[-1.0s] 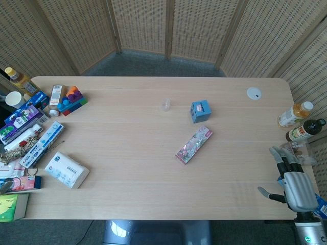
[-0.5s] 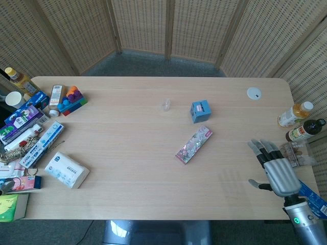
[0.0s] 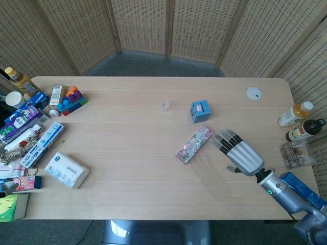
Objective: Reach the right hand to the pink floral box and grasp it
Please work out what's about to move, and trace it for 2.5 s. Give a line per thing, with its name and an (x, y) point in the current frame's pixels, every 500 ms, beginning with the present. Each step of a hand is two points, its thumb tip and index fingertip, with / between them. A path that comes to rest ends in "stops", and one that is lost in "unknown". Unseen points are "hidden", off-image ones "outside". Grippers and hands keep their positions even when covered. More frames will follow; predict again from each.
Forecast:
pink floral box: (194, 144) (194, 144) (194, 144) (197, 145) (201, 148) (201, 150)
left robot hand: (18, 184)/(0, 143) (21, 183)/(7, 142) (21, 182)/(9, 142) (20, 182)/(8, 142) (21, 183)/(10, 143) (25, 185)/(14, 144)
right robot hand: (227, 167)/(212, 140) (208, 165)/(186, 144) (201, 161)/(178, 143) (201, 160)/(185, 142) (205, 160)/(192, 146) (210, 163)/(194, 150)

